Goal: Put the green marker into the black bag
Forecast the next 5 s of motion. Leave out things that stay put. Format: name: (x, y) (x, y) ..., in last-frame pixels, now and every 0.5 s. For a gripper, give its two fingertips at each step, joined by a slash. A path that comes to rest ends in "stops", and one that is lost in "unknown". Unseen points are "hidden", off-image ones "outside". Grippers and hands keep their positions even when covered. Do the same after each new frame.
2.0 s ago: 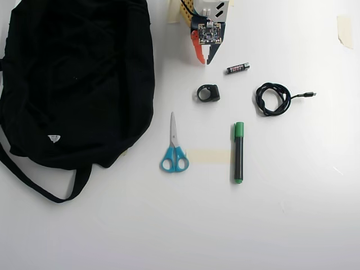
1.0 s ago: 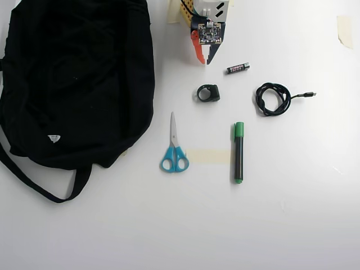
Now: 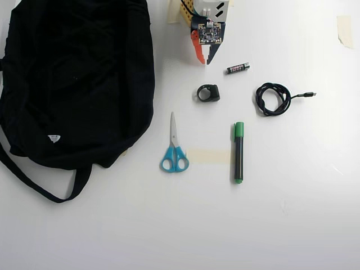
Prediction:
gripper: (208, 65)/(208, 65) (208, 65)/(208, 65) (208, 65)/(208, 65) (208, 65)/(208, 65) (208, 66)/(208, 66) (210, 69)/(210, 69) (214, 78)/(214, 78) (218, 95)/(218, 95) (223, 120)/(223, 120) (230, 138)/(230, 138) (236, 139)/(235, 139)

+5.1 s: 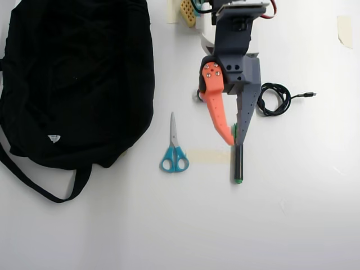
gripper: (234, 146)/(234, 146) (231, 151)/(231, 151) (226, 153)/(226, 153) (257, 134)/(257, 134) (242, 108)/(242, 108) (242, 108)/(242, 108) (234, 109)/(234, 109) (235, 109)/(235, 109) (246, 106)/(240, 113) (259, 127)/(250, 137) (266, 144)/(254, 160)

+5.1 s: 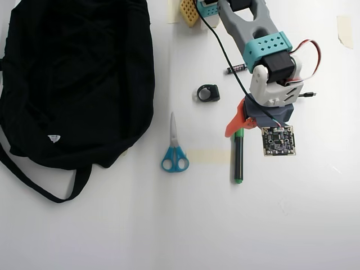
gripper: (266, 143)/(253, 159) (269, 139)/(256, 158) (265, 140)/(253, 159) (265, 147)/(253, 165) (264, 150)/(251, 168) (260, 150)/(247, 168) (254, 151)/(241, 168) (253, 150)/(240, 167) (253, 152)/(240, 169) (253, 152)/(240, 169) (253, 153)/(244, 165)

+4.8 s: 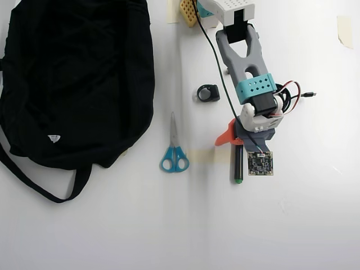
green marker: (239, 152) (241, 153) (244, 153) (246, 152) (247, 149) (248, 146) (247, 144) (243, 143) (239, 140) (232, 125) (225, 110)
gripper: (253, 152)/(241, 168) (253, 153)/(246, 162) (252, 154)/(248, 158) (252, 153)/(249, 156) (252, 153)/(249, 156) (254, 151)/(252, 154) (254, 145)/(252, 148) (255, 145)/(253, 147) (245, 146)/(243, 149) (234, 136)/(231, 139) (231, 114)/(228, 116)

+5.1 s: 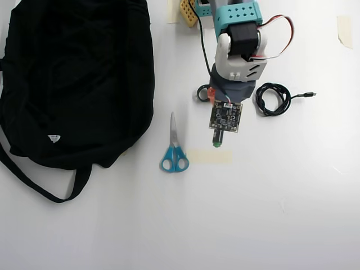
green marker: (223, 107) (216, 103) (200, 97) (144, 79) (88, 62) (69, 60) (75, 69) stops
gripper: (229, 116)/(226, 118) (220, 112)/(217, 114) (210, 106)/(206, 108) (148, 93)/(144, 93) (63, 57)/(59, 54) (63, 60)/(44, 49) (147, 49)/(147, 49) (205, 60)/(205, 60) (208, 67)/(208, 67) stops

